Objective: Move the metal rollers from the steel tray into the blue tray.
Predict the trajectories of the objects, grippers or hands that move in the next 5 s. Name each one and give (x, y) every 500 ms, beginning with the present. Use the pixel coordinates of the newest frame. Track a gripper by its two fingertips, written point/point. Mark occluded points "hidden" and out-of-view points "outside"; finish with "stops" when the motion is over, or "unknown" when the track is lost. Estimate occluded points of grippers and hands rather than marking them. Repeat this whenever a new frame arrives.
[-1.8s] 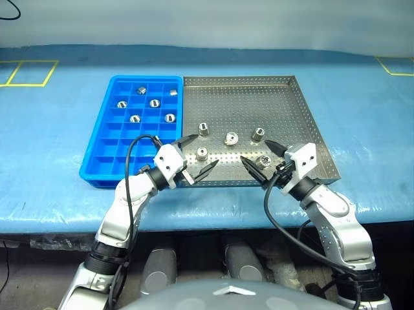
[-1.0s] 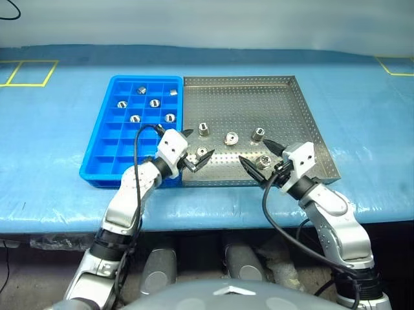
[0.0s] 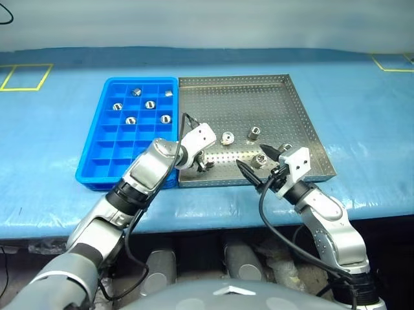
metal roller: (199, 155) (198, 155) (194, 139) (188, 115) hidden hidden hidden (102, 136) (92, 142) (84, 146) (94, 140)
metal roller: hidden hidden hidden (207, 129) (212, 129) (208, 129) (202, 129) (195, 129) hidden hidden hidden
metal roller: (227, 138) (226, 138) (228, 138) (235, 139) (240, 140) (236, 139) (230, 138) (223, 137) (215, 136) (208, 136) (217, 136)
metal roller: (259, 160) (258, 160) (260, 161) (263, 162) hidden (265, 163) (262, 161) (256, 159) (248, 157) (241, 155) (250, 157)
metal roller: (254, 133) (253, 133) (255, 134) (262, 135) (267, 137) (263, 135) (257, 134) (250, 132) (241, 130) (233, 128) (243, 130)
metal roller: (285, 150) (284, 149) (283, 149) hidden (299, 157) (295, 155) (288, 152) (280, 148) (272, 144) (264, 141) hidden
left gripper: (196, 146)/(214, 164) (194, 148)/(208, 161) (188, 134)/(203, 140) (150, 107)/(168, 106) (104, 107)/(120, 103) (106, 117)/(131, 112) (136, 119)/(161, 120) (186, 117)/(206, 127) (181, 121)/(199, 128) (175, 125)/(190, 128) (138, 116)/(153, 115)
right gripper: (236, 160)/(259, 145) (237, 159)/(260, 144) (236, 158)/(260, 143) (229, 157)/(252, 141) (221, 157)/(243, 140) (222, 156)/(245, 141) (225, 156)/(249, 143) (229, 158)/(254, 145) (232, 159)/(257, 146) (233, 158)/(260, 145) (225, 154)/(250, 138)

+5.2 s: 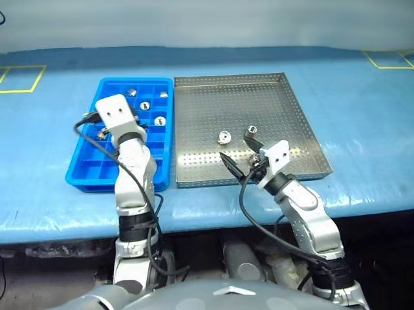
metal roller: (103, 135) (118, 129) hidden hidden (109, 132) (98, 137) (96, 138) (98, 137) (100, 136) hidden hidden
metal roller: hidden hidden hidden (105, 162) (97, 170) (89, 174) (85, 176) (86, 174) (88, 173) (91, 171) (94, 170)
metal roller: (224, 137) (238, 139) (238, 139) (238, 139) (230, 138) (222, 137) (220, 137) (194, 120) (168, 103) hidden hidden
metal roller: (250, 132) (265, 136) (265, 136) (265, 136) (257, 134) (248, 131) (246, 130) (248, 131) (249, 132) (252, 132) (255, 133)
metal roller: hidden (296, 156) (296, 156) (296, 156) hidden (279, 147) (277, 146) (278, 147) (280, 147) hidden hidden
left gripper: (118, 111)/(132, 108) (98, 154)/(115, 151) (109, 136)/(134, 133) (131, 104)/(162, 101) (199, 112)/(226, 121) (208, 127)/(228, 135) (212, 132)/(227, 139) (185, 117)/(200, 120) (159, 101)/(172, 101) (133, 110)/(149, 108) (127, 119)/(147, 117)
right gripper: (219, 152)/(244, 136) (212, 154)/(233, 138) (215, 149)/(237, 135) (221, 143)/(245, 131) (237, 148)/(261, 136) (240, 156)/(265, 144) (241, 155)/(267, 143) (238, 155)/(263, 142) (235, 155)/(259, 142) (232, 155)/(256, 141) (230, 154)/(253, 140)

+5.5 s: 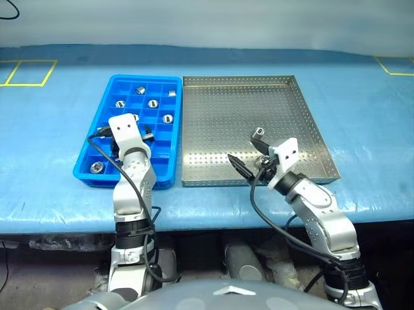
metal roller: (97, 168) (98, 168) (97, 168) (96, 169) (94, 170) (91, 172) (88, 174) (87, 174) (87, 174) (85, 175) (82, 177)
metal roller: hidden hidden hidden (123, 133) (123, 134) (119, 136) (115, 137) (115, 137) (115, 138) (113, 138) (110, 139)
metal roller: (263, 161) hidden hidden hidden hidden hidden (254, 160) (255, 159) (254, 159) (252, 158) (248, 157)
metal roller: (257, 134) (258, 134) (258, 134) (257, 134) (255, 133) (252, 133) (249, 132) (249, 132) (248, 132) (246, 131) (241, 130)
metal roller: hidden hidden hidden (289, 152) (287, 151) (283, 149) (279, 148) (279, 148) (279, 148) (277, 147) (272, 145)
left gripper: (120, 129)/(146, 125) (122, 122)/(147, 123) (124, 119)/(143, 124) (121, 116)/(138, 126) (109, 110)/(128, 124) (108, 111)/(125, 129) (103, 111)/(120, 130) (107, 121)/(118, 134) (108, 126)/(118, 138) (108, 128)/(117, 139) (107, 132)/(115, 141)
right gripper: (228, 154)/(250, 139) (225, 154)/(248, 139) (222, 155)/(245, 140) (220, 157)/(243, 142) (219, 161)/(242, 147) (219, 163)/(242, 149) (221, 164)/(243, 150) (220, 166)/(242, 152) stops

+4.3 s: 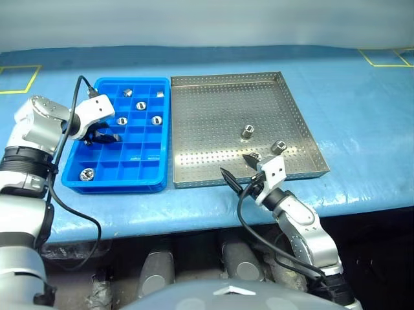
metal roller: (87, 174) (83, 177) (81, 179) (84, 176) (92, 170) (97, 166) hidden hidden hidden hidden hidden
metal roller: (115, 138) (111, 139) (109, 139) (113, 138) (115, 123) (127, 105) (149, 105) (150, 117) (135, 130) (123, 140) hidden
metal roller: (254, 159) (249, 157) (246, 156) (250, 157) hidden (263, 161) (264, 162) (265, 162) stops
metal roller: (248, 132) (243, 131) (240, 130) (243, 130) (252, 133) (257, 134) (259, 135) (260, 135) stops
metal roller: (279, 148) (274, 146) (270, 144) (274, 146) (283, 149) (288, 152) (290, 153) (291, 153) (292, 154) stops
left gripper: (109, 126)/(118, 138) (107, 131)/(115, 140) (108, 133)/(116, 142) (112, 131)/(119, 140) (115, 116)/(118, 124) (126, 99)/(127, 106) (146, 100)/(149, 105) (147, 113)/(150, 117) (131, 126)/(136, 129) (119, 134)/(128, 136) (132, 123)/(155, 124)
right gripper: (220, 167)/(243, 154) (219, 168)/(242, 155) (219, 167)/(242, 154) (216, 164)/(238, 151) (212, 162)/(234, 148) (199, 151)/(220, 136) (181, 144)/(202, 125) (177, 144)/(197, 124) (181, 147)/(201, 127) (186, 150)/(206, 130) (201, 148)/(223, 131)

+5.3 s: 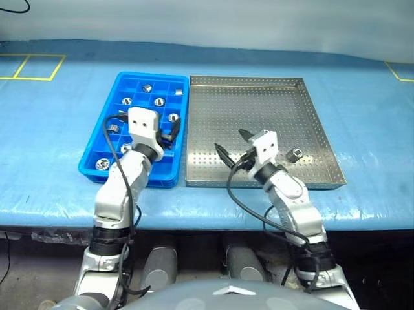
metal roller: (113, 129) (102, 134) (107, 132) (116, 129) (126, 125) (138, 120) (142, 119) (151, 116) (147, 118) (136, 121) (127, 124)
metal roller: (102, 165) (92, 171) (98, 168) (105, 164) hidden hidden (128, 152) (135, 148) hidden hidden (115, 158)
metal roller: (126, 149) (116, 154) (120, 151) (127, 148) (136, 145) (147, 140) (151, 139) (159, 137) (155, 138) hidden hidden
metal roller: hidden (258, 161) (259, 160) (256, 153) (226, 131) (192, 112) (183, 118) (185, 123) (180, 126) (170, 128) (162, 129)
metal roller: hidden (253, 133) (258, 134) (264, 136) hidden (287, 145) (292, 148) (301, 152) (298, 150) (285, 144) (264, 133)
metal roller: (294, 155) hidden hidden (296, 155) hidden (317, 169) (323, 173) (332, 180) (327, 176) hidden hidden
left gripper: (154, 115)/(179, 118) (197, 127)/(221, 134) (194, 120)/(214, 128) (180, 115)/(201, 123) (152, 122)/(175, 126) (125, 138)/(149, 138) (116, 139)/(140, 140) (114, 136)/(138, 138) (146, 123)/(169, 129) (157, 124)/(179, 131) (158, 127)/(180, 134)
right gripper: (215, 143)/(239, 130) (249, 143)/(276, 134) (247, 155)/(269, 147) (241, 154)/(257, 145) (212, 130)/(226, 123) (182, 112)/(194, 105) (173, 118)/(186, 109) (177, 119)/(193, 109) (241, 120)/(260, 117) (257, 132)/(275, 127) (256, 134)/(272, 127)

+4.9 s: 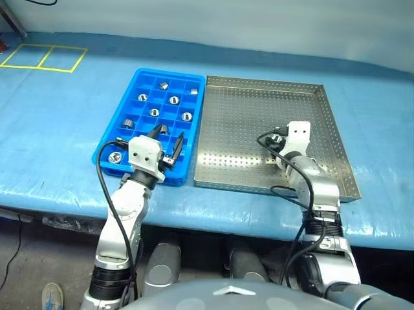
metal roller: (128, 123) (130, 123) (152, 117) (165, 115) (140, 122) (116, 130) (118, 129) (129, 124) (138, 121) (139, 121) (133, 122)
metal roller: (115, 158) hidden (137, 148) (148, 144) (126, 154) (105, 164) (106, 163) (115, 157) (125, 153) hidden (119, 156)
metal roller: hidden (139, 143) (160, 137) (170, 135) (149, 142) (128, 149) (129, 148) (138, 144) (148, 141) (149, 141) hidden
metal roller: (163, 129) (165, 129) (181, 127) hidden hidden (148, 134) (153, 132) (163, 130) (173, 128) (173, 128) (167, 129)
metal roller: (275, 139) (220, 117) (173, 140) (181, 156) (163, 161) (146, 167) (147, 167) (156, 164) (163, 161) (163, 161) hidden
metal roller: hidden (311, 165) (331, 180) (344, 190) (324, 175) (305, 160) (268, 147) (213, 131) (191, 134) (189, 142) (181, 149)
left gripper: (162, 125)/(183, 132) (142, 139)/(164, 145) (121, 154)/(145, 158) (126, 147)/(150, 152) (155, 141)/(176, 150) (184, 135)/(203, 147) (178, 136)/(196, 147) (160, 138)/(179, 147) (149, 136)/(170, 145) (154, 131)/(175, 140) (171, 127)/(191, 137)
right gripper: (267, 141)/(283, 133) (211, 120)/(226, 112) (167, 146)/(177, 133) (185, 155)/(197, 144) (231, 153)/(246, 146) (277, 151)/(296, 148) (253, 145)/(270, 140) (202, 134)/(216, 125) (183, 139)/(195, 129) (179, 145)/(190, 131) (201, 141)/(215, 126)

